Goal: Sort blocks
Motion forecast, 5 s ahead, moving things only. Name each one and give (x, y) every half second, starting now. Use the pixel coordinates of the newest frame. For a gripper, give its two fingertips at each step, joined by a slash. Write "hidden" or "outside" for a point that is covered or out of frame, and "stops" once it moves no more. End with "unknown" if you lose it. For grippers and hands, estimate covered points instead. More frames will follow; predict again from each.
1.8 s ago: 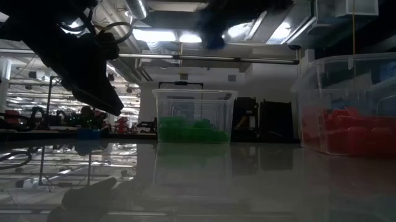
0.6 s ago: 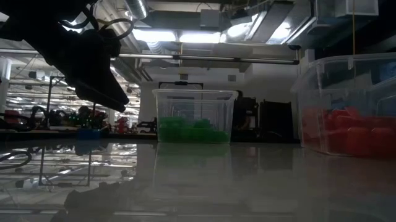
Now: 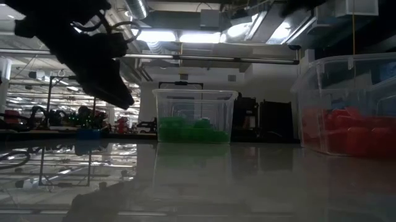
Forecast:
blue block: (88, 134) (88, 134) (88, 134) (89, 134) (102, 136) (142, 139) (161, 141) stops
robot's left gripper: (129, 108)/(133, 104) (121, 109)/(129, 112) (89, 122)/(92, 123) (87, 131)/(87, 131) (101, 134)/(101, 134) (145, 133)/(145, 133) (171, 104)/(171, 104) (125, 118)/(125, 118) (134, 126)/(134, 126) (131, 130)/(131, 130) (130, 133)/(130, 133)
robot's right gripper: (312, 6)/(285, 17) (246, 89)/(234, 72) (232, 109)/(220, 92) (230, 106)/(219, 90) (226, 107)/(217, 91) (227, 108)/(217, 91) (220, 99)/(216, 90) (183, 97)/(186, 89) (157, 117)/(161, 108) (147, 148)/(152, 134) (147, 151)/(154, 137)

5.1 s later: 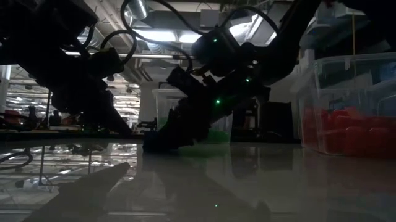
blue block: (161, 141) (209, 85) (257, 29) hidden hidden hidden hidden hidden hidden hidden hidden
robot's right gripper: (148, 156)/(156, 145) (147, 145)/(150, 138) (215, 40)/(204, 48) outside outside outside outside outside outside outside outside

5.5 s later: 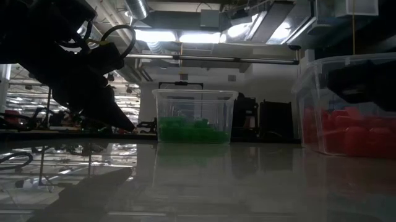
blue block: hidden hidden hidden hidden hidden hidden hidden hidden hidden (1, 144) (12, 146)
robot's left gripper: (133, 129)/(133, 129) (133, 129)/(133, 129) (133, 129)/(133, 129) (131, 129)/(131, 129) (131, 129)/(131, 129) (131, 129)/(131, 129) (135, 134)/(134, 135) (85, 96)/(73, 91) outside outside (54, 105)/(16, 109)
robot's right gripper: outside outside (368, 23)/(329, 32) outside outside outside (262, 14)/(233, 9) (168, 81)/(157, 63) (128, 76)/(130, 59) (117, 101)/(123, 83) (110, 88)/(120, 76)

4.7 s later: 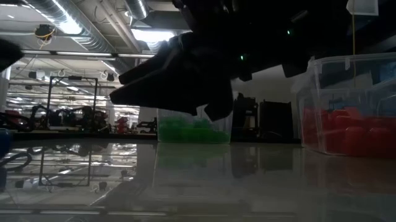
blue block: (1, 144) (19, 147) (37, 149) (54, 151) (59, 152) (72, 150) (80, 148) (78, 149) (72, 150) (72, 147) (174, 27)
robot's left gripper: outside (19, 66)/outside outside (81, 143)/(51, 154) (78, 144)/(48, 155) (68, 140)/(38, 147) (72, 136)/(43, 140) (72, 137)/(43, 141) (75, 152)/(45, 161) (62, 135)/(24, 140) (37, 82)/outside
robot's right gripper: (113, 96)/(120, 79) (110, 89)/(120, 78) (111, 90)/(123, 78) (105, 77)/(116, 78) (5, 74)/(61, 81) (37, 130)/(101, 118) (59, 155)/(110, 135) (53, 156)/(104, 134) (42, 187)/(95, 163) (44, 163)/(88, 142) (137, 19)/(147, 27)

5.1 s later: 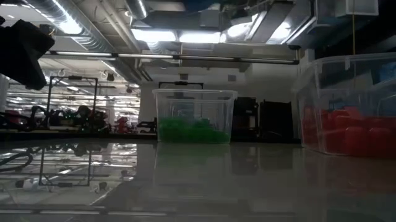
blue block: hidden hidden hidden hidden hidden hidden hidden hidden (41, 141) (41, 141) (56, 143)
robot's left gripper: (38, 83)/outside (50, 80)/(9, 69) (75, 85)/(50, 78) (79, 85)/(55, 80) (10, 97)/outside outside outside outside (39, 129)/(39, 129) (32, 111)/(32, 111) (19, 132)/(19, 132)
robot's right gripper: outside/(180, 9) outside outside outside outside (269, 21)/(258, 10) (264, 28)/(253, 17) (268, 29)/(254, 19) (260, 22)/(250, 14) (252, 13)/(245, 9) (232, 17)/(234, 10)

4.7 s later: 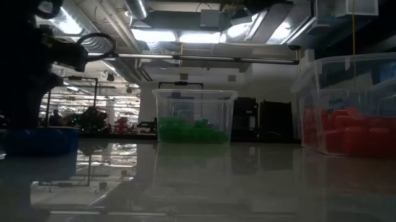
blue block: (41, 141) (61, 143) (61, 143) (62, 143) (63, 143) (66, 143) (69, 141) (72, 139) (73, 134) hidden hidden
robot's left gripper: (31, 134)/(31, 134) (24, 139)/(23, 139) (11, 140)/(10, 140) (30, 149)/(29, 149) (55, 147)/(55, 147) (62, 144)/(62, 144) (67, 140)/(67, 140) (68, 140)/(67, 140) (44, 123)/(43, 123) (49, 120)/(49, 119) (51, 119)/(50, 119)
robot's right gripper: (249, 11)/(244, 6) (216, 46)/(220, 35) (138, 63)/(157, 59) (83, 93)/(105, 91) (74, 126)/(94, 116) (65, 129)/(95, 125) (54, 141)/(92, 136) (54, 147)/(86, 136) (81, 92)/(102, 84) outside outside

